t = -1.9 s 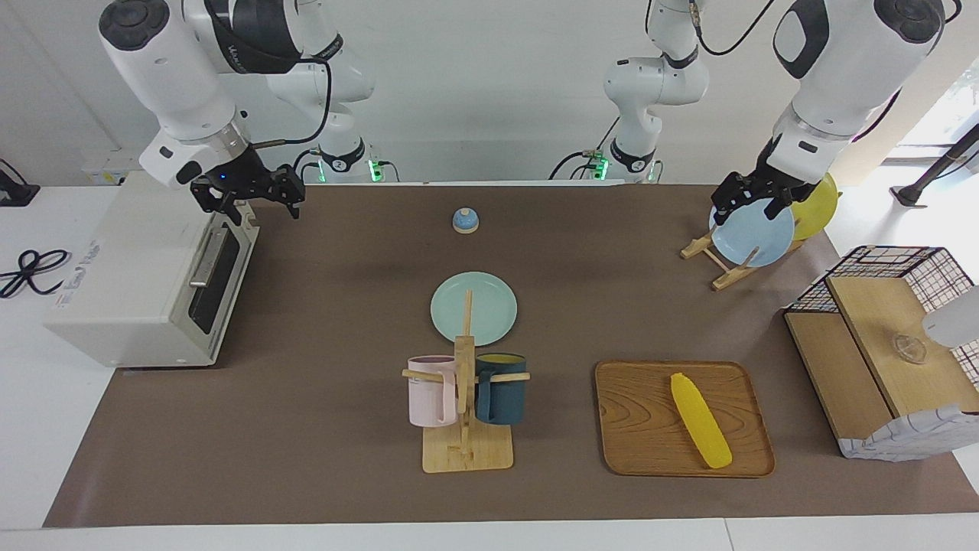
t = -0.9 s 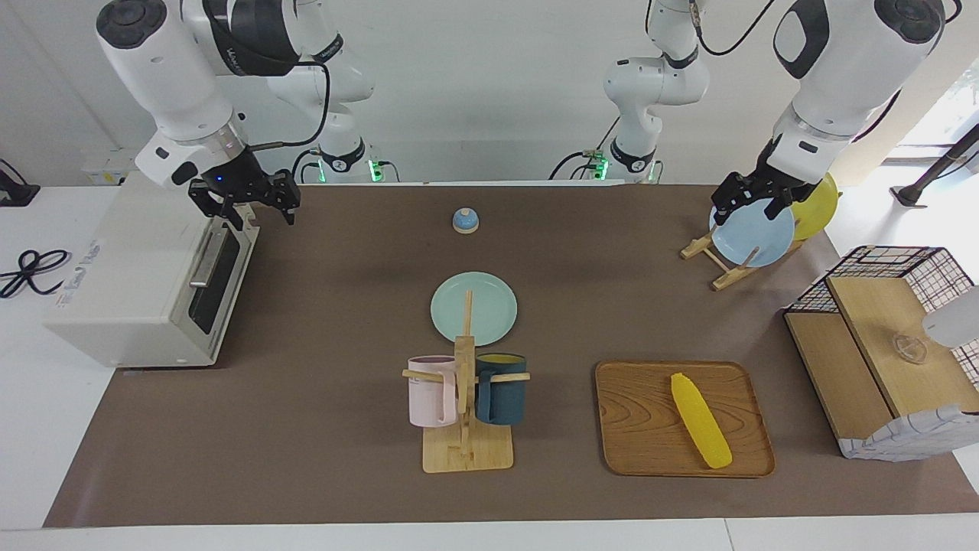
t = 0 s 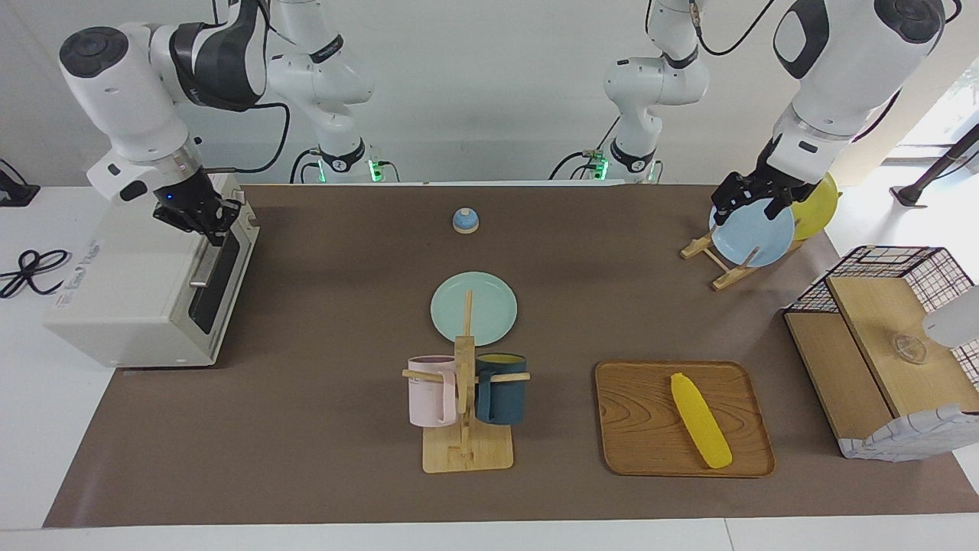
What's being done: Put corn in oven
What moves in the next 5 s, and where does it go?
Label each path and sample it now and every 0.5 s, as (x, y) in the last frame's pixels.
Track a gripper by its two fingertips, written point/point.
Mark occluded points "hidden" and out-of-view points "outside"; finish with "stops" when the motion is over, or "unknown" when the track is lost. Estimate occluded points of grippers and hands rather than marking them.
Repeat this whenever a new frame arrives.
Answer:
yellow corn cob: (701, 419) (701, 419) (701, 419) (701, 419) (701, 419) (702, 420) (700, 413) (679, 371) (631, 326) (541, 286) (483, 283)
oven door with glass window: (220, 280) (220, 280) (220, 280) (220, 280) (222, 280) (234, 287) (247, 293) (258, 296) (267, 299) stops
robot's left gripper: (722, 221)/(769, 215) (722, 236)/(769, 231) (684, 306)/(729, 302) (670, 377)/(713, 372) (688, 413)/(732, 407) (685, 430)/(728, 424) (693, 434)/(719, 431) (687, 417)/(713, 414) (616, 332)/(642, 327) (512, 283)/(536, 280) (468, 291)/(490, 290)
robot's right gripper: (209, 250)/(209, 250) (200, 254)/(200, 254) (200, 254)/(200, 254) (205, 254)/(205, 254) (208, 255)/(208, 255) (254, 265)/(255, 265) (284, 284)/(285, 284) (303, 304)/(304, 304) (308, 305)/(308, 305) (317, 307)/(318, 307) (326, 304)/(346, 304)

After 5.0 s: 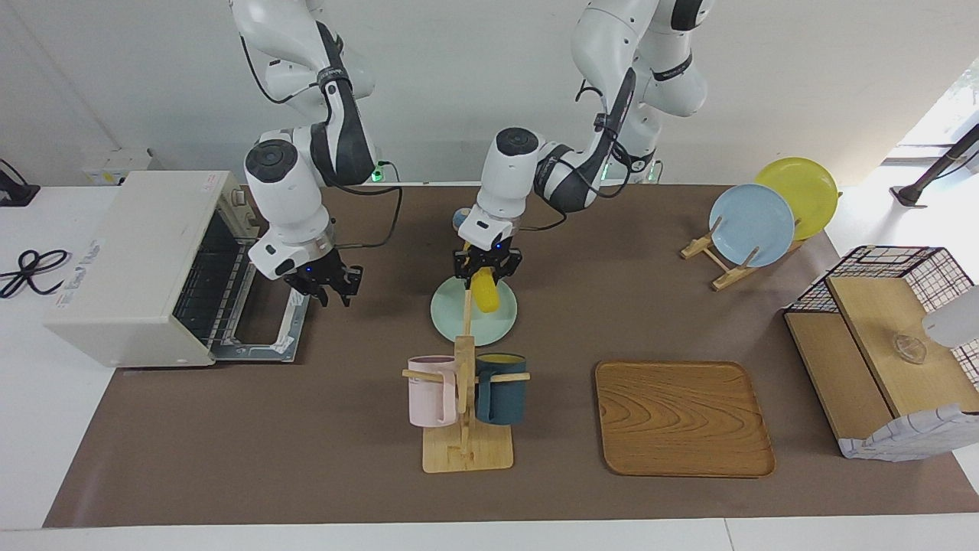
yellow corn cob: (482, 283) (476, 292) (468, 289) (467, 288) (467, 288) (467, 288) (467, 288) (433, 274) (321, 278) (251, 276) (215, 279)
light green plate: (473, 308) (473, 308) (473, 308) (473, 308) (473, 308) (473, 308) (473, 308) (449, 290) (345, 285) (276, 285) (230, 285)
robot's left gripper: (467, 292)/(490, 290) (456, 300)/(484, 298) (474, 292)/(513, 288) (527, 282)/(569, 277) (654, 260)/(699, 253) (718, 203)/(768, 200) (728, 194)/(778, 190) (729, 200)/(779, 197) (726, 214)/(777, 210) stops
robot's right gripper: (326, 305)/(346, 304) (311, 288)/(357, 287) (352, 273)/(400, 272) (438, 267)/(484, 268) (445, 273)/(491, 274) (497, 300)/(538, 300) (506, 307)/(522, 306) (491, 290)/(493, 290) (392, 285)/(393, 285) (305, 277)/(306, 277) (268, 287)/(269, 287)

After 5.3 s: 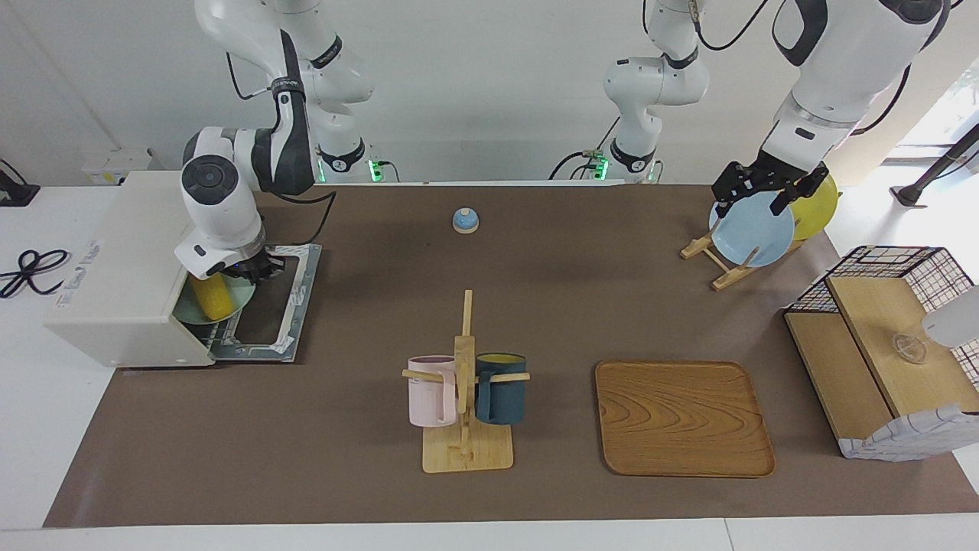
light green plate: (213, 286) (217, 283) (216, 283) (215, 283) (214, 283) (209, 283) (192, 282) (188, 282) hidden hidden hidden
oven door with glass window: (269, 300) (269, 300) (269, 300) (269, 300) (268, 299) (258, 295) (232, 285) (220, 281) stops
robot's left gripper: (724, 214)/(775, 210) (722, 212)/(772, 209) (724, 199)/(775, 196) (726, 192)/(777, 189) (726, 193)/(777, 190) (725, 195)/(775, 191) (722, 206)/(772, 202) (725, 201)/(775, 198) stops
robot's right gripper: (255, 283)/(256, 283) (247, 281)/(270, 282) (278, 286)/(294, 286) (317, 299)/(317, 299) (312, 307)/(313, 307) (306, 297)/(306, 297) (242, 261)/(242, 261) (223, 254)/(223, 254) (225, 242)/(225, 242) (213, 217)/(233, 214) (211, 208)/(266, 201)

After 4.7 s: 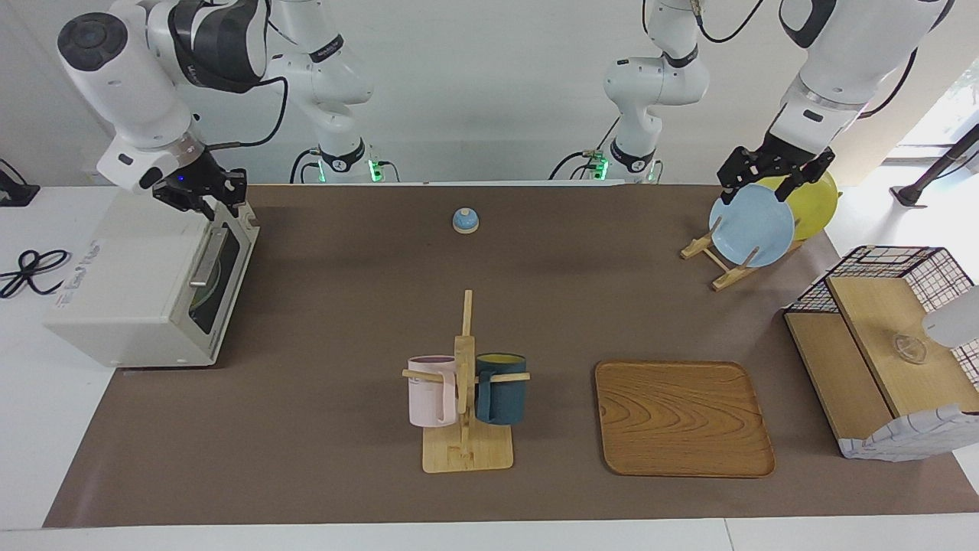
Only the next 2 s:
robot's right gripper: (207, 213)/(243, 208) (216, 209)/(271, 202) (221, 213)/(277, 205) (215, 219)/(271, 213) (212, 218)/(268, 212)

